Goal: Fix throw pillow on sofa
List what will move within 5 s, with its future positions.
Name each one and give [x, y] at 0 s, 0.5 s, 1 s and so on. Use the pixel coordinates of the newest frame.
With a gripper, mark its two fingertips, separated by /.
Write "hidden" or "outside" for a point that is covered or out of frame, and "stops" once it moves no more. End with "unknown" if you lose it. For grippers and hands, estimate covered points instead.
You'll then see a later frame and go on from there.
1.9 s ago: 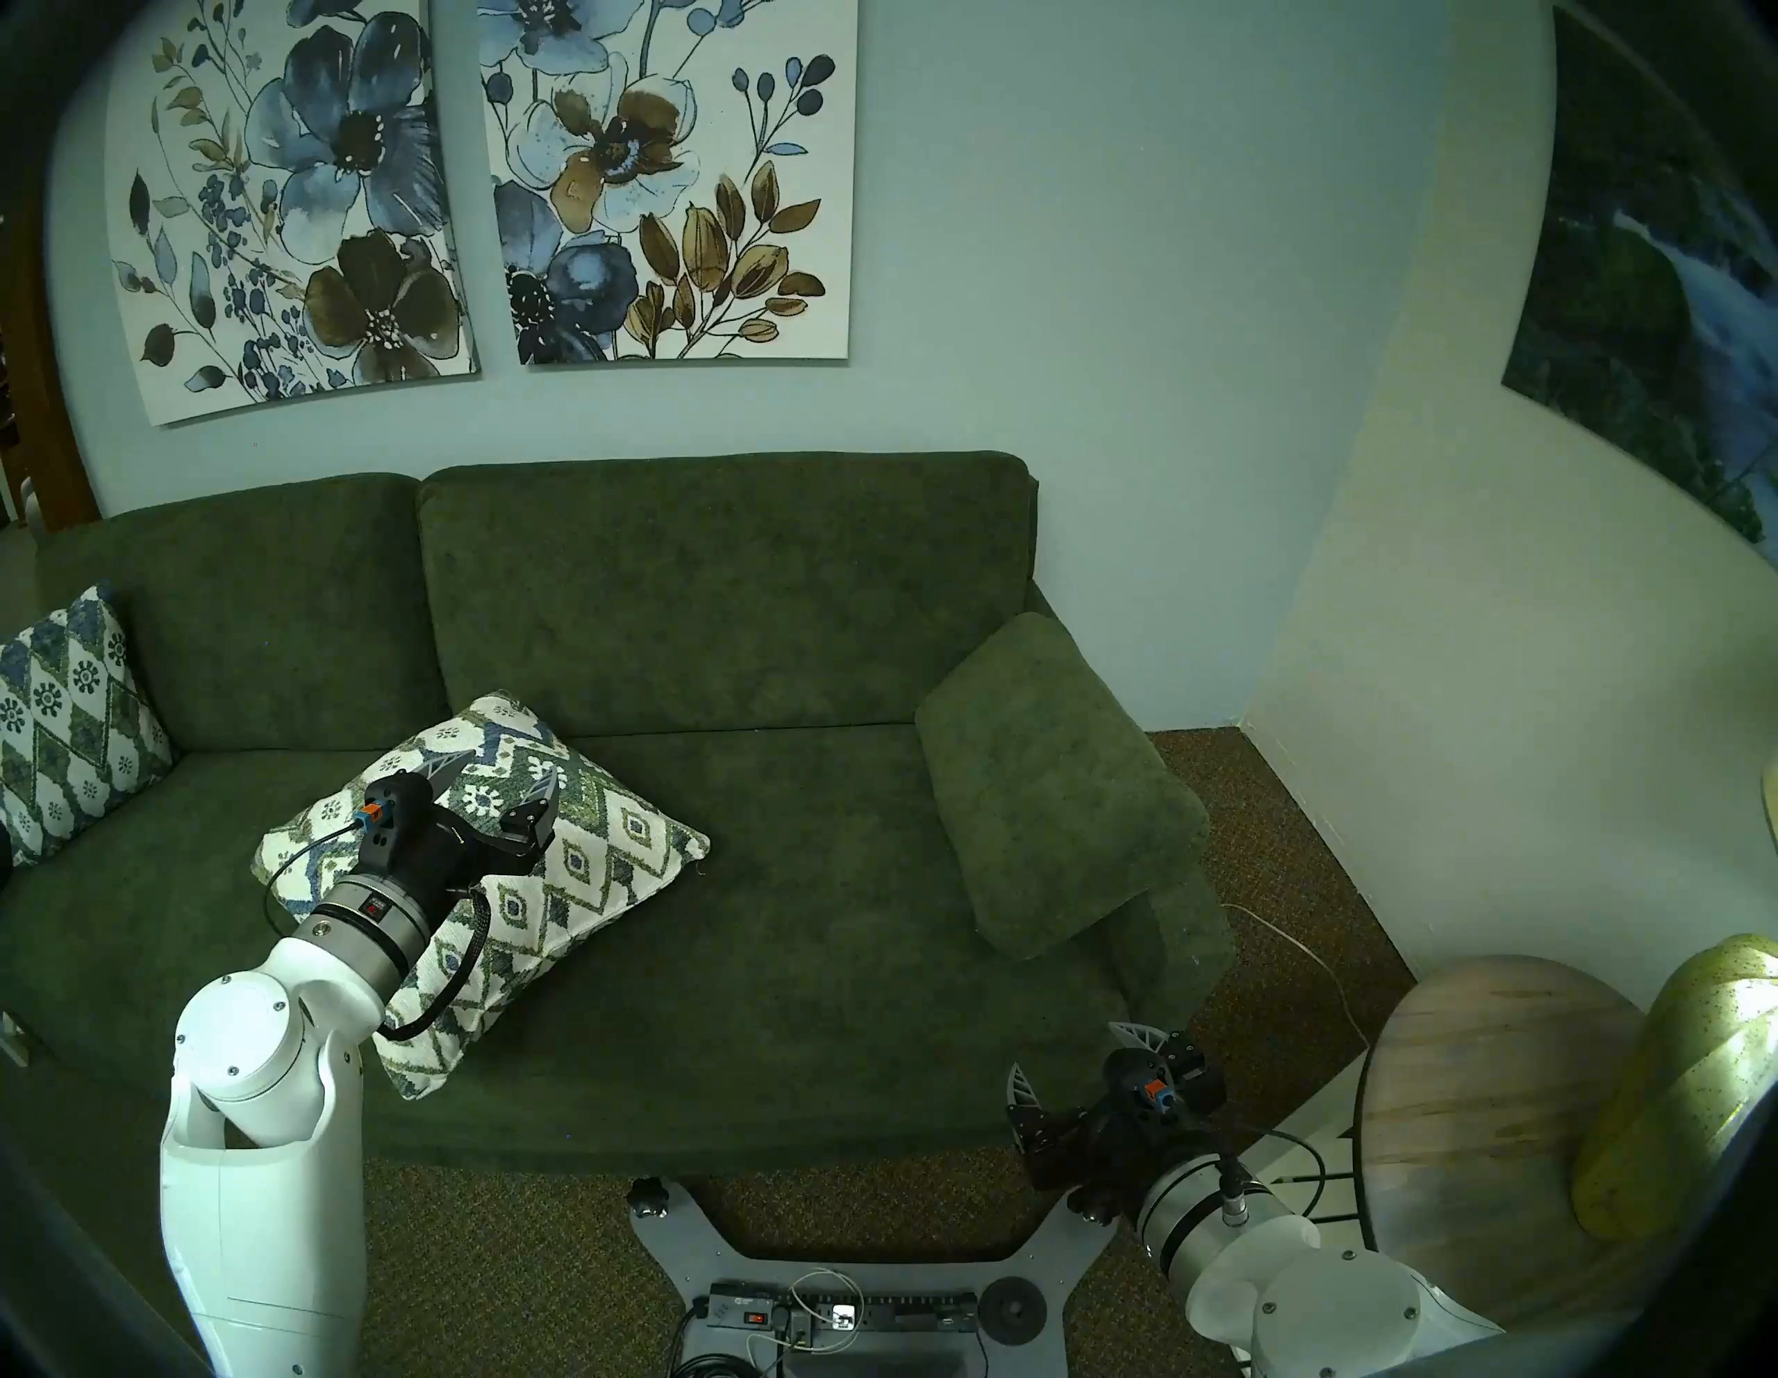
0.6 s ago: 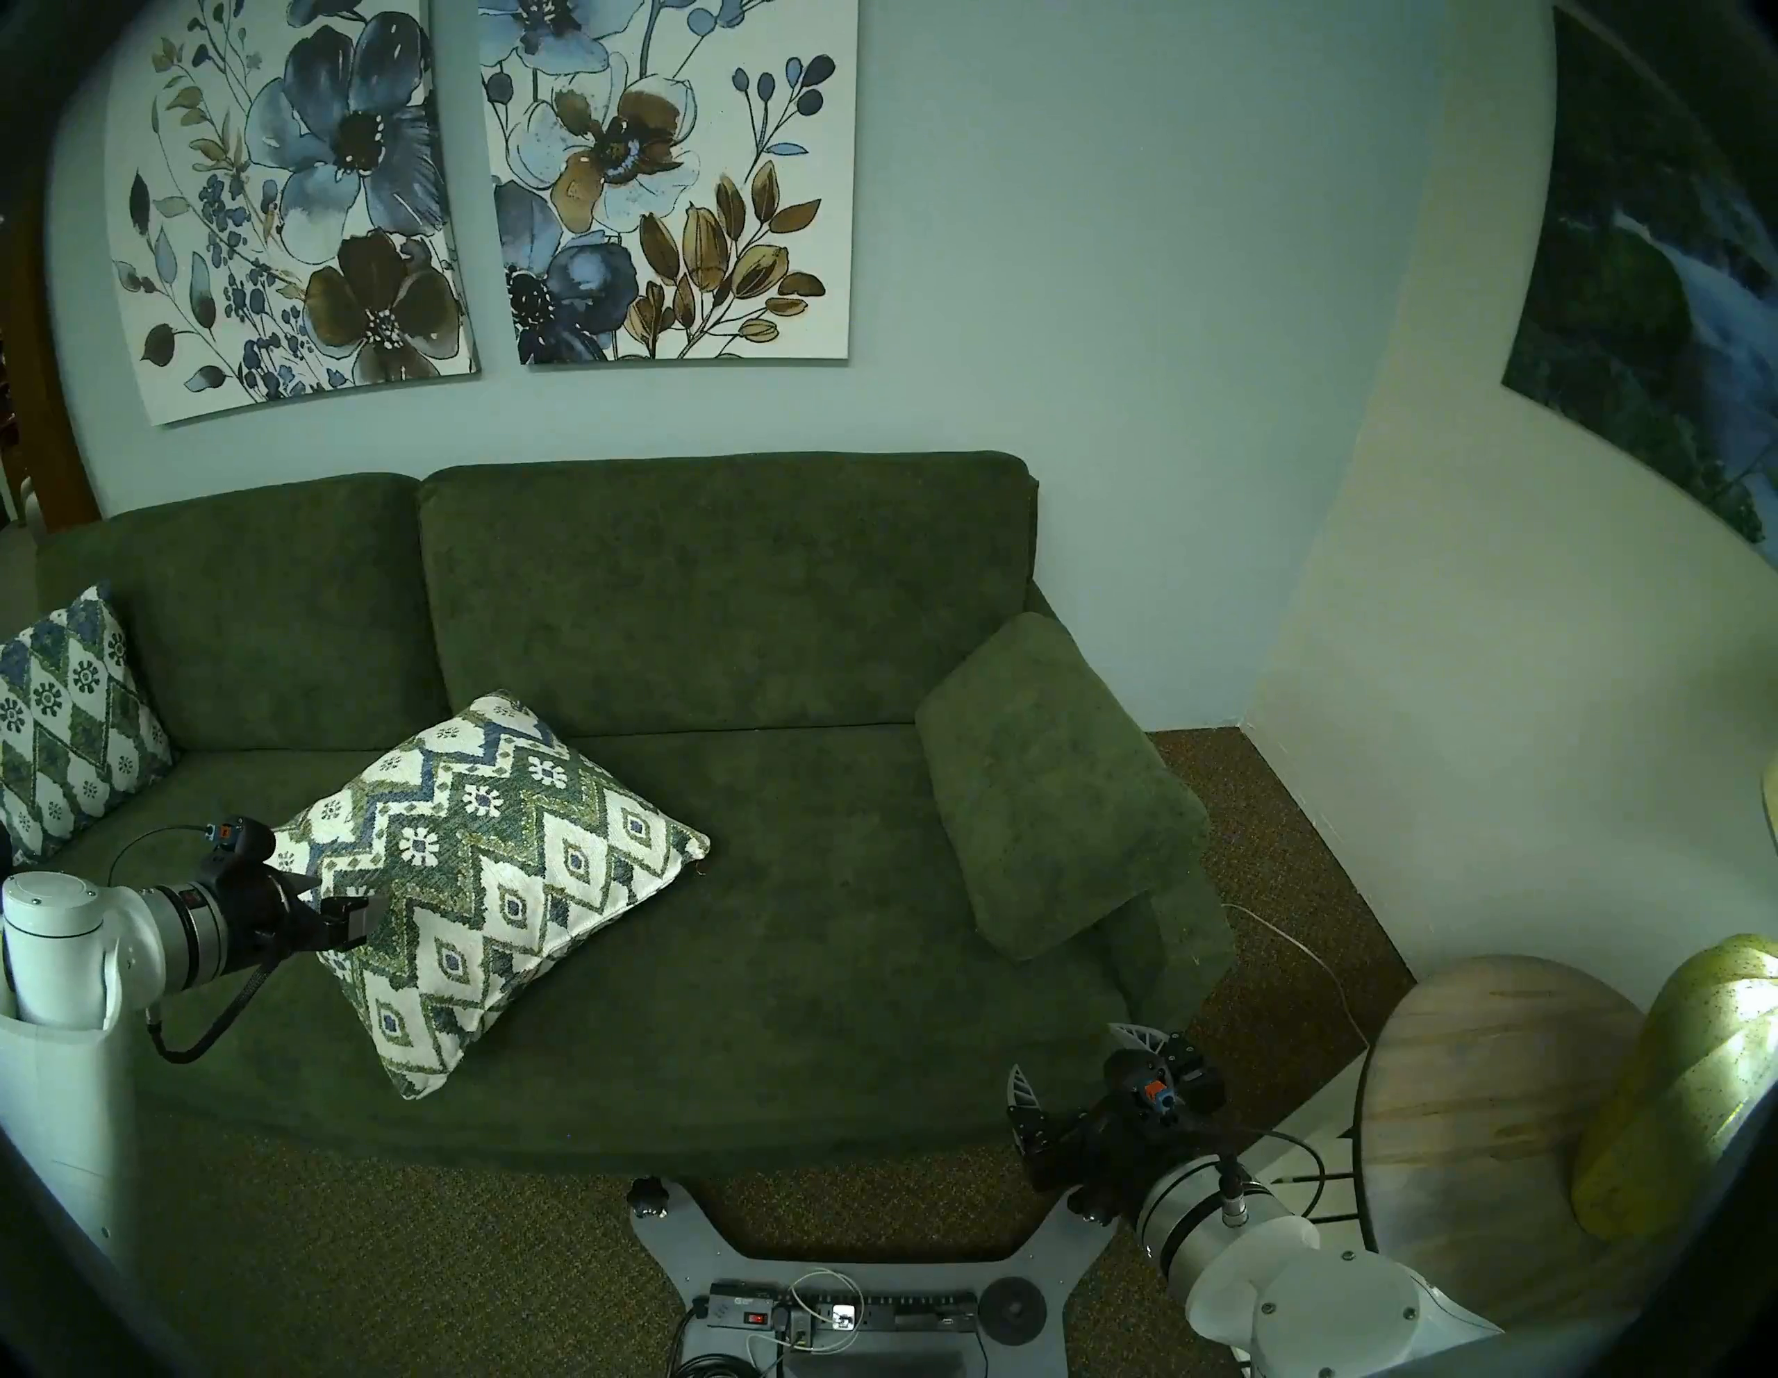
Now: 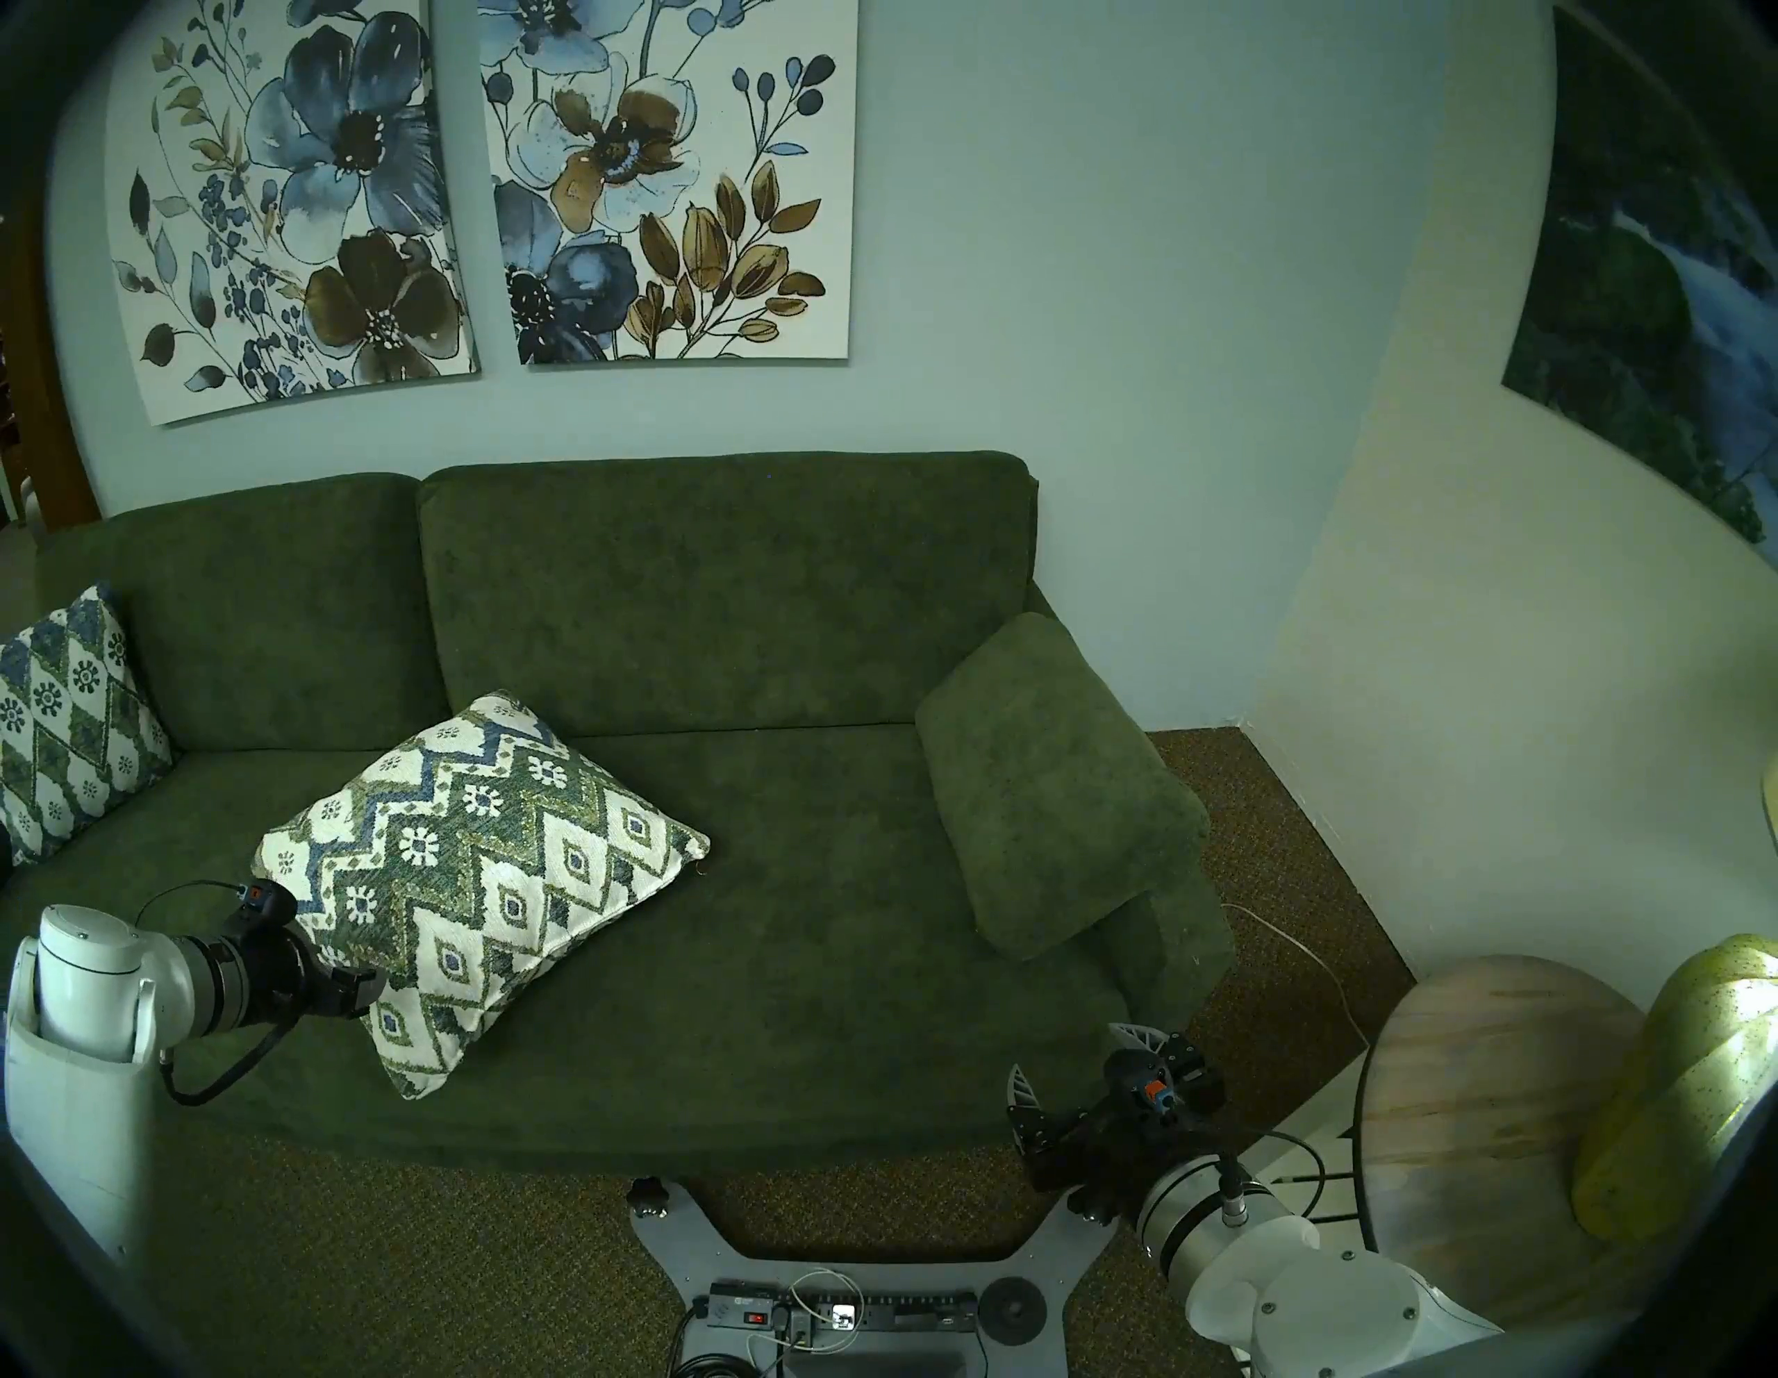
patterned green and white throw pillow: [475, 878] [475, 878] [475, 878] [477, 880] [479, 877] [483, 847] [515, 800] [543, 789] [552, 789] [547, 804] [543, 816]
robot's left gripper: [286, 947]/[354, 974] [314, 972]/[380, 994] [333, 994]/[399, 1015] [357, 1006]/[422, 1024] [382, 1004]/[421, 1012] [406, 936]/[409, 937] [450, 783]/[453, 784] [530, 713]/[533, 714] [556, 701]/[558, 701] [540, 773]/[542, 773] [533, 784]/[535, 784]

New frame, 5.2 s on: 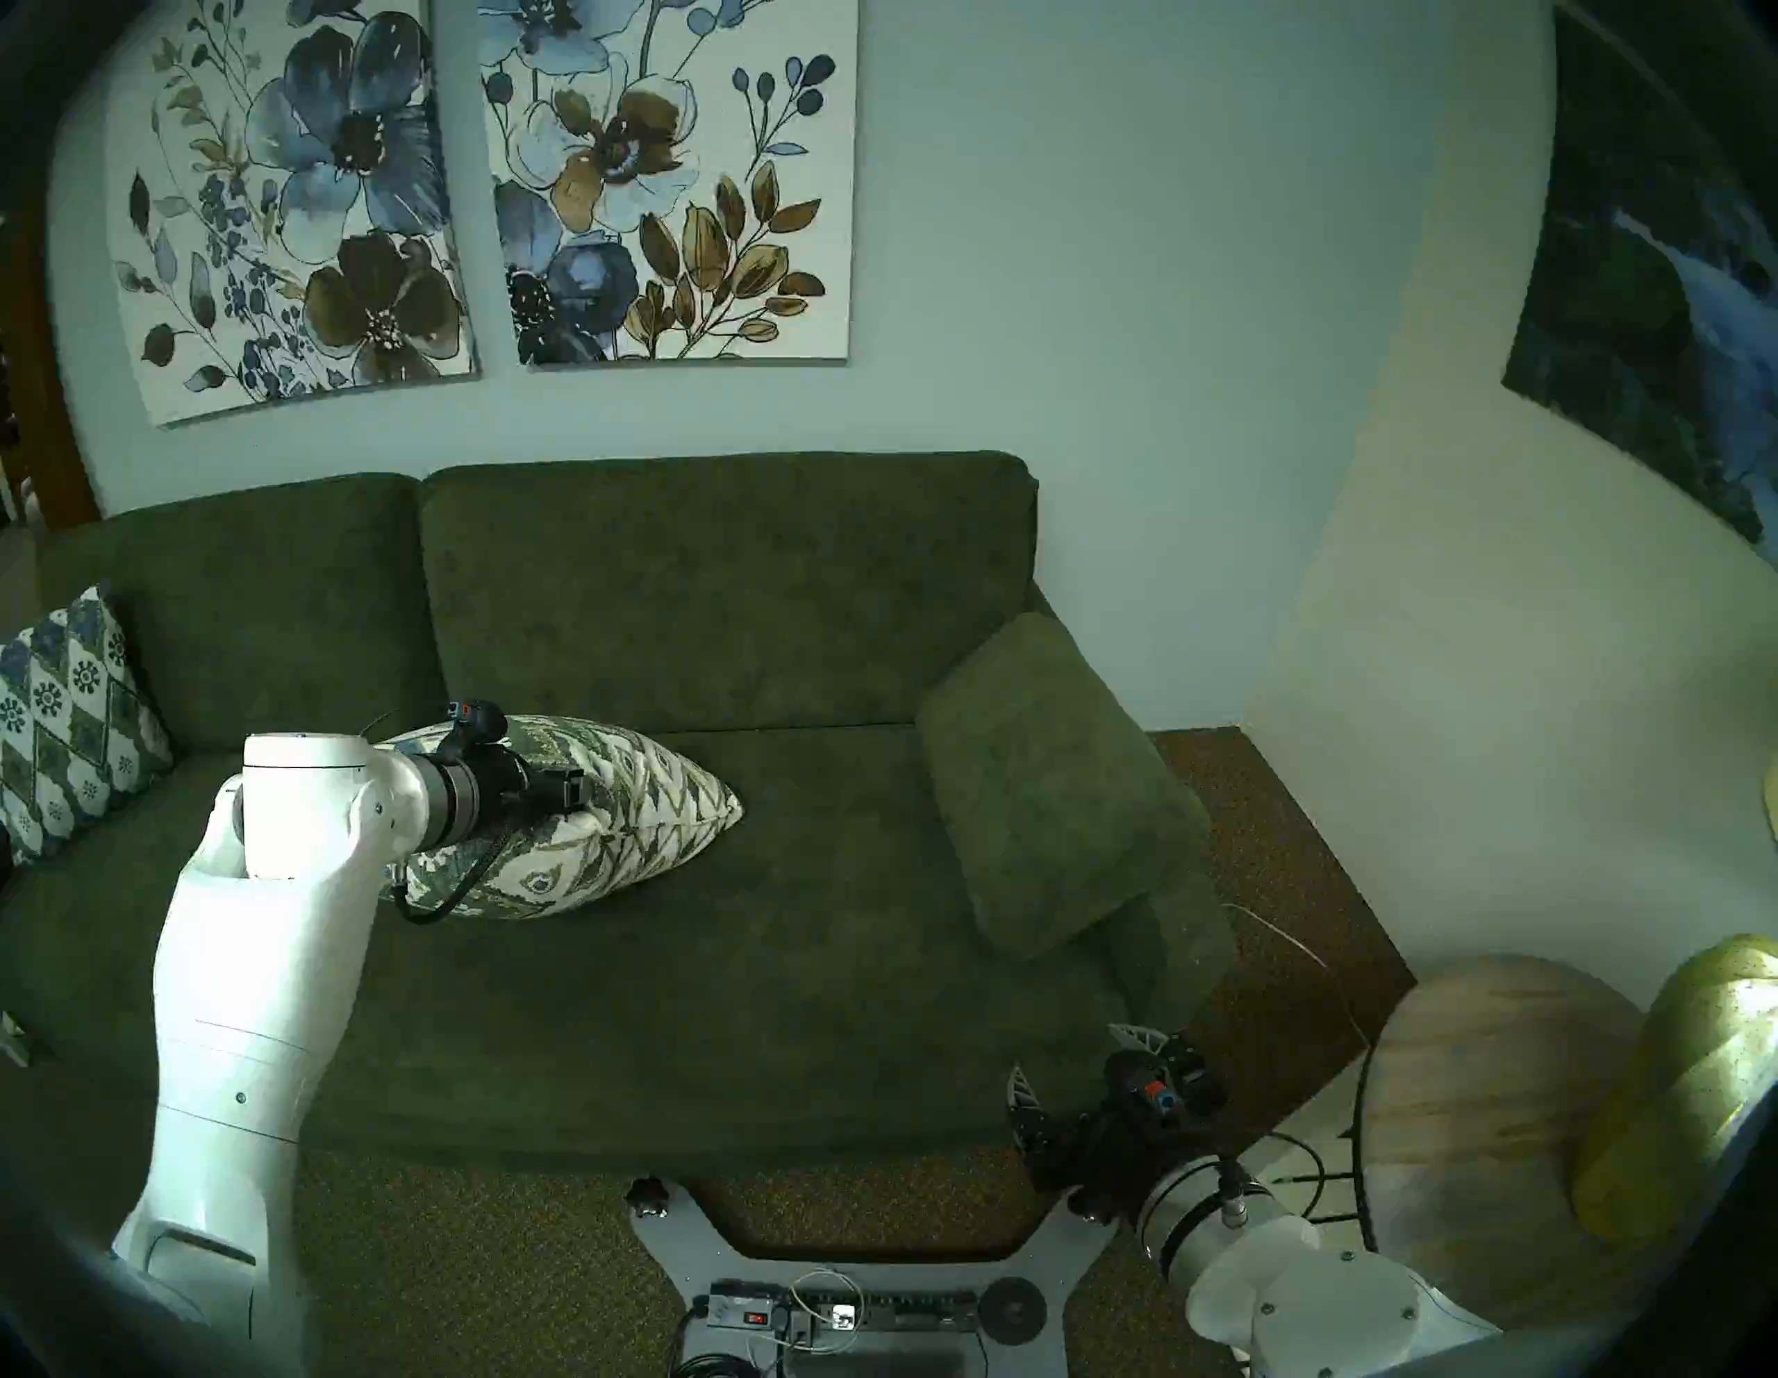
patterned green and white throw pillow: [545, 817] [531, 843] [517, 869] [506, 892] [509, 901] [511, 906] [511, 906] [511, 906] [508, 914] [494, 939] [500, 933]
robot's left gripper: [537, 781]/[540, 781] [505, 800]/[569, 802] [488, 880]/[552, 886] [465, 997]/[527, 1010] [428, 984]/[488, 1003] [352, 948]/[413, 969] [310, 943]/[369, 953] [289, 911]/[347, 914] [325, 943]/[384, 946] [350, 1020]/[411, 1028] [388, 1003]/[394, 1003]

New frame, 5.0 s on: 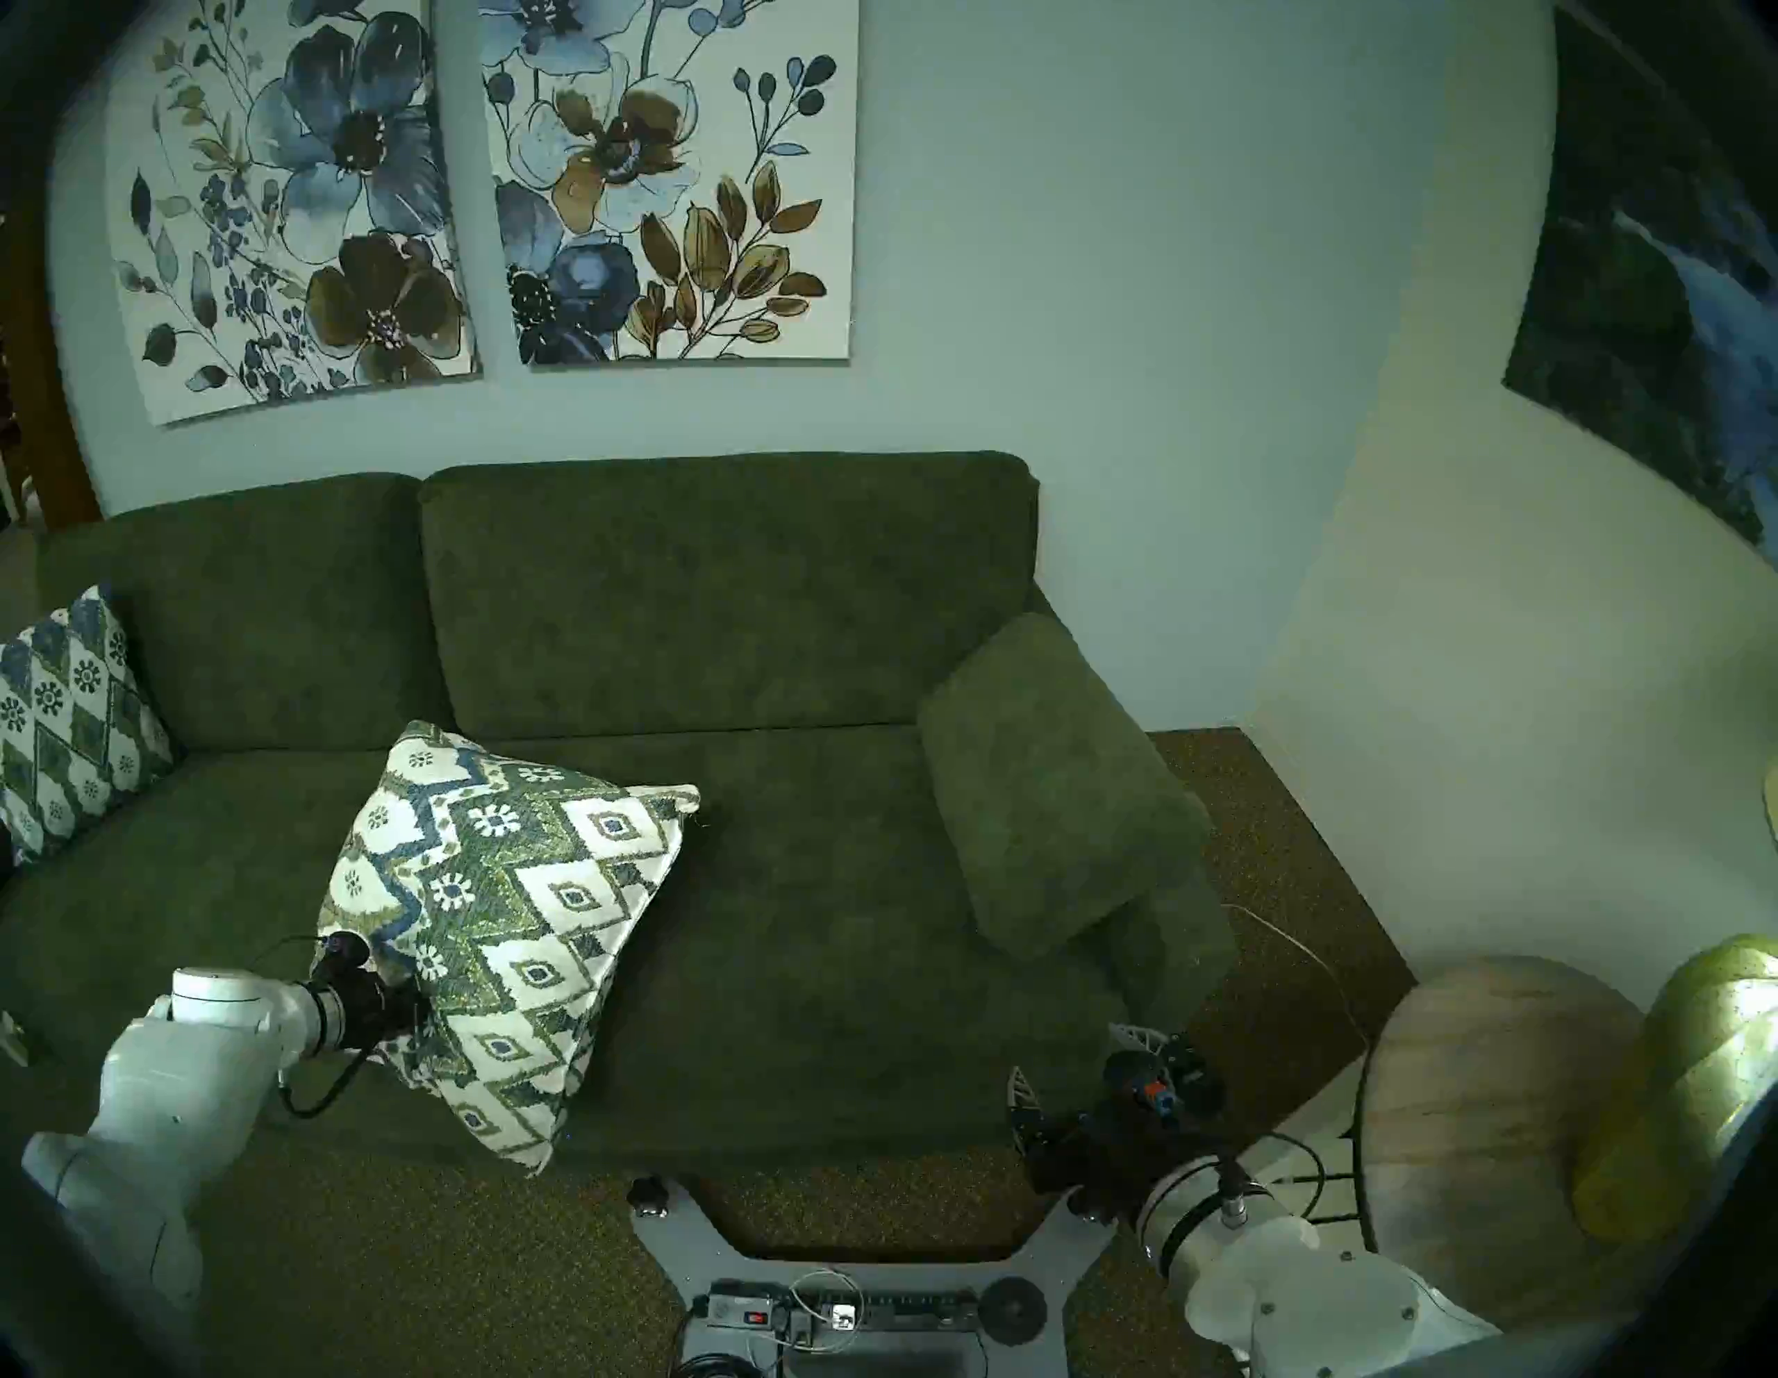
patterned green and white throw pillow: [500, 933] [530, 879] [560, 824] [594, 795] [631, 809] [655, 823] stops
robot's left gripper: [388, 1003]/[394, 1003] [419, 885]/[423, 886] [452, 729]/[454, 729] [526, 678]/[527, 679] [591, 687]/[592, 687] [632, 713]/[634, 713] [630, 718]/[632, 718] [627, 715]/[629, 715] [622, 711]/[625, 711] stops
robot's right gripper: [1132, 1057]/[1039, 1098] [1132, 1058]/[1039, 1099] [1133, 1059]/[1040, 1100] [1132, 1057]/[1040, 1098] [1132, 1056]/[1039, 1097] [1132, 1056]/[1039, 1096] [1036, 1079]/[950, 1139] [959, 1088]/[883, 1151] [916, 1052]/[844, 1106] [883, 1014]/[815, 1062] [839, 969]/[774, 1021]

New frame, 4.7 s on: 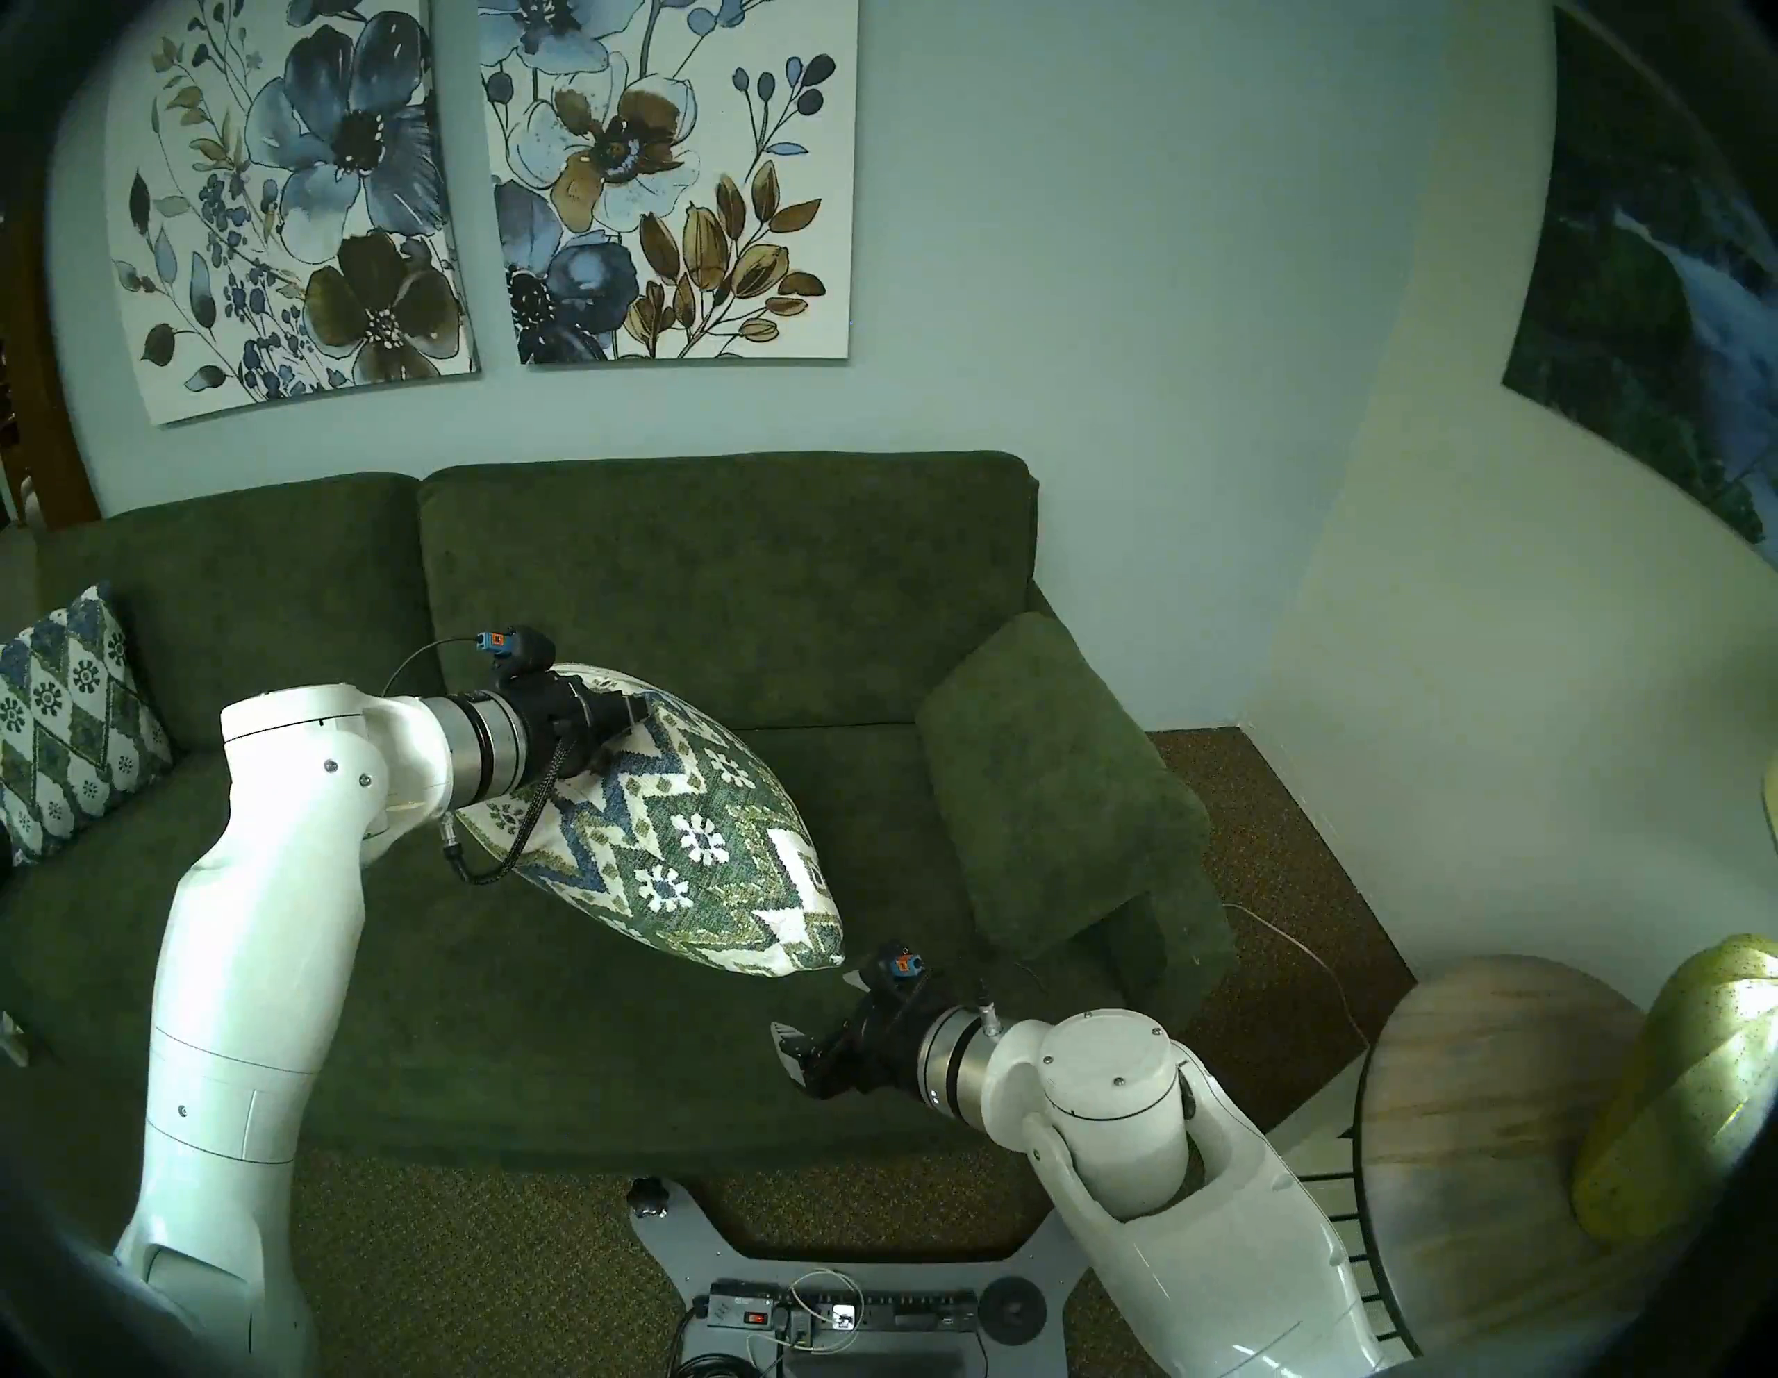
patterned green and white throw pillow: [658, 822] [647, 820] [647, 817] [652, 823] [657, 829] [663, 832] [674, 822] [686, 808] [720, 775] [755, 758] [783, 751]
robot's left gripper: [618, 707]/[621, 706] [614, 705]/[617, 704] [628, 711]/[630, 710] [627, 709]/[630, 708] [632, 709]/[635, 708] [638, 721]/[641, 721] [639, 724]/[642, 723] [654, 690]/[657, 690] [731, 638]/[733, 637] [782, 624]/[785, 623] [810, 613]/[813, 613]
robot's right gripper: [872, 994]/[804, 1042] [818, 962]/[757, 1018] [769, 995]/[767, 998] [769, 982]/[768, 984] [786, 1000]/[785, 1002] [832, 981]/[831, 982] [874, 927]/[872, 929] [857, 907]/[856, 908] [856, 901]/[854, 903] [893, 890]/[891, 892] [938, 874]/[936, 875]

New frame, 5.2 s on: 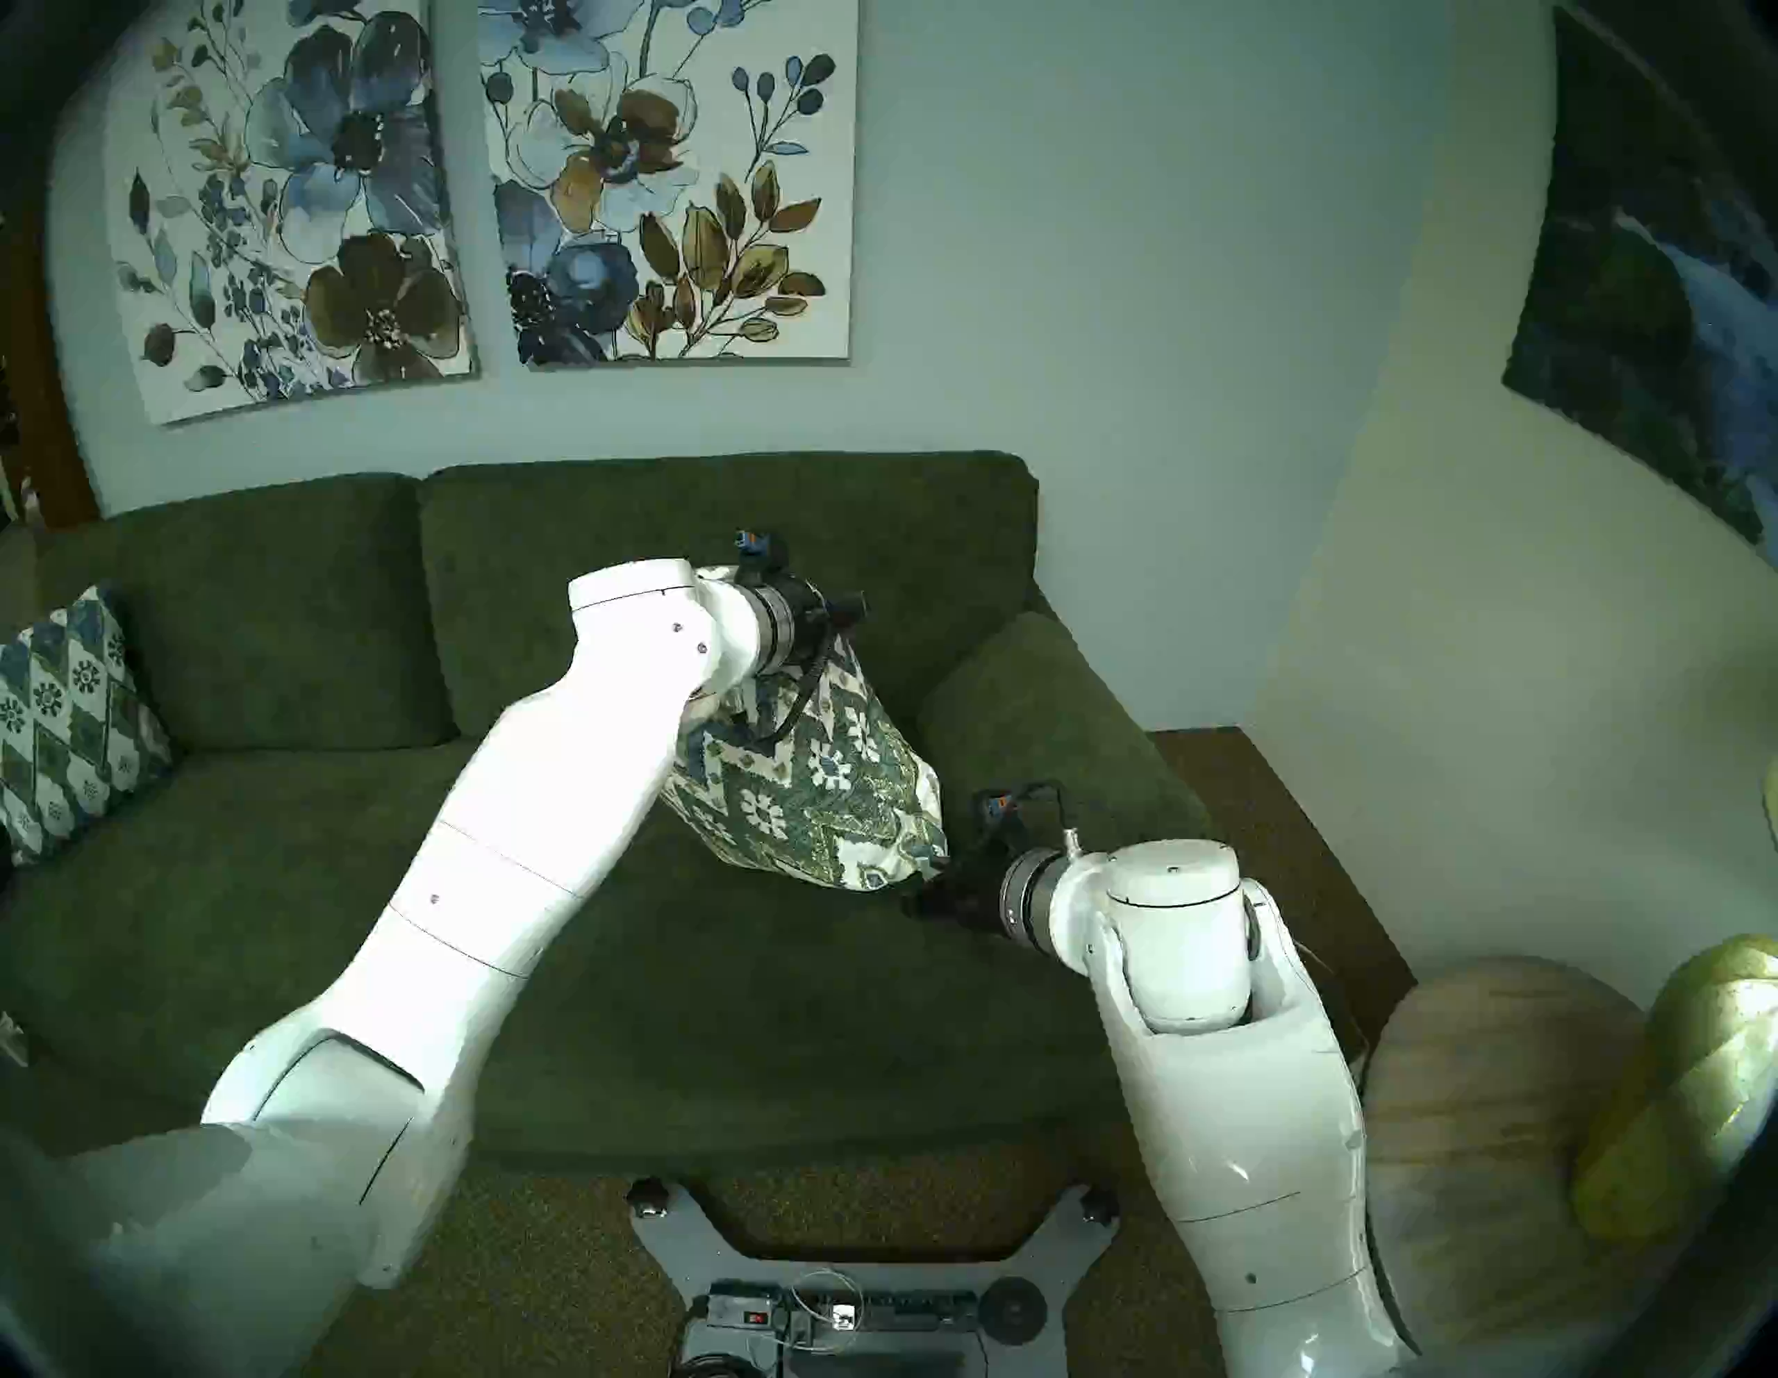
patterned green and white throw pillow: [792, 747] [811, 751] [831, 756] [838, 759] [845, 761] [872, 789] [897, 811] stops
robot's left gripper: [822, 608]/[825, 607] [874, 620]/[877, 619] [932, 655]/[935, 655] [964, 670]/[966, 670] [941, 660]/[943, 660] [988, 736]/[991, 736] [1028, 802]/[1030, 803] [1055, 786]/[1117, 803] [1065, 734]/[1143, 747] [1088, 712]/[1174, 724] [1059, 707]/[1147, 716]
robot's right gripper: [943, 871]/[941, 872] [966, 885]/[964, 886] [972, 893]/[970, 893] [1019, 898]/[947, 909] [1110, 907]/[1034, 922] [1152, 934]/[1073, 955] [1190, 992]/[1110, 1014] [1205, 1036]/[1127, 1064] [1212, 1055]/[1133, 1090] [1203, 1076]/[1123, 1113] [1210, 1093]/[1127, 1133]

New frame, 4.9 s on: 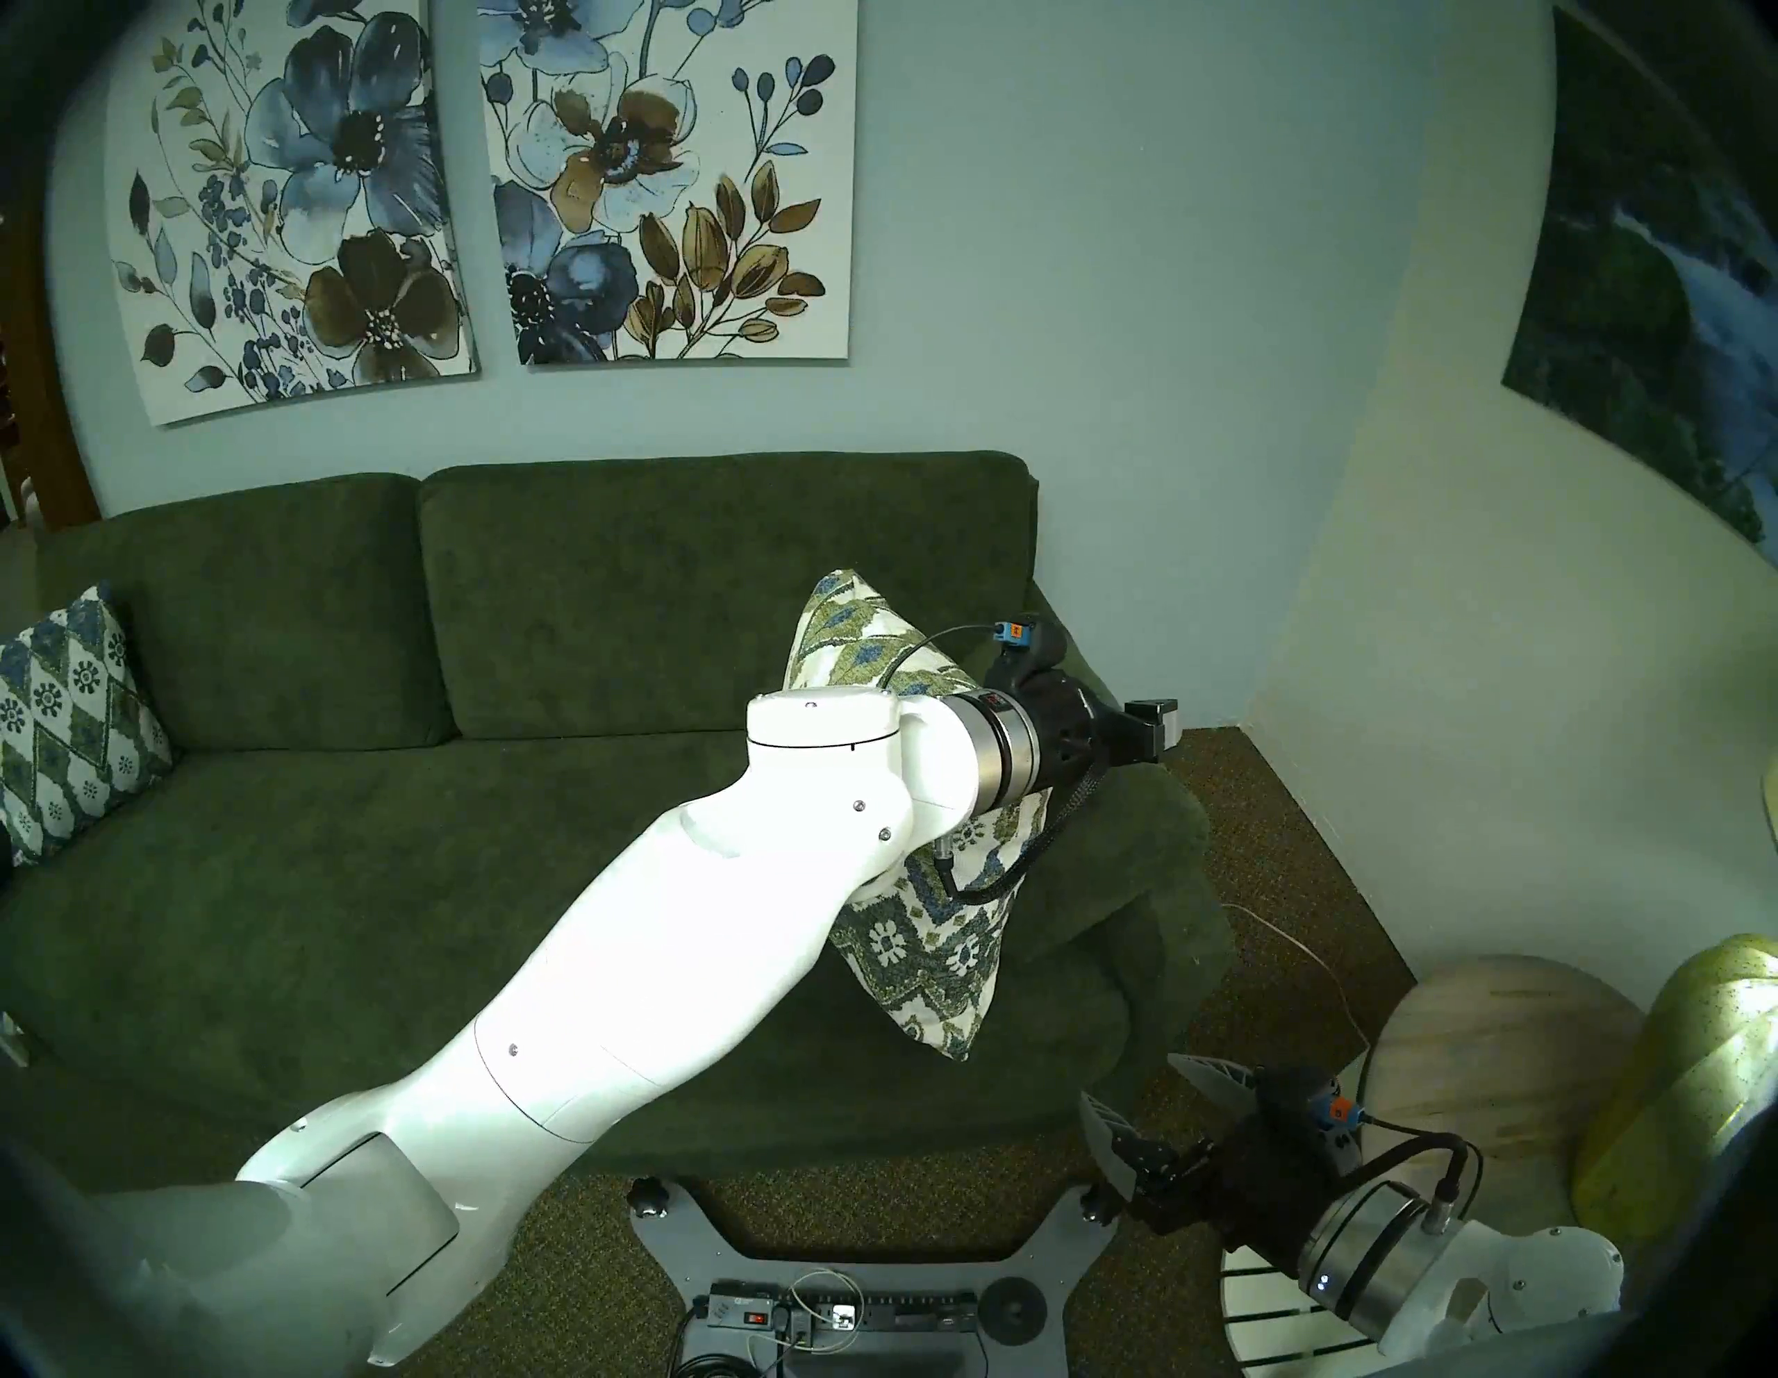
patterned green and white throw pillow: [906, 811] [906, 811] [906, 811] [906, 811] [906, 811] [906, 811] [906, 811] [928, 806] [942, 799] [942, 790] [911, 799]
robot's left gripper: [1072, 705]/[1161, 714] [983, 684]/[1064, 686] [855, 586]/[935, 586] [673, 614]/[750, 620] [601, 685]/[672, 697] [646, 747]/[708, 773] [717, 795]/[777, 829] [807, 807]/[868, 841] [839, 763]/[903, 791] [851, 730]/[913, 755] [803, 735]/[859, 763]
robot's right gripper: [1207, 1089]/[1125, 1129] [1216, 1099]/[1132, 1140] [1224, 1104]/[1139, 1146] [1225, 1098]/[1140, 1138] [1234, 1087]/[1146, 1120] [1244, 1078]/[1156, 1105] [1246, 1073]/[1158, 1099] stops

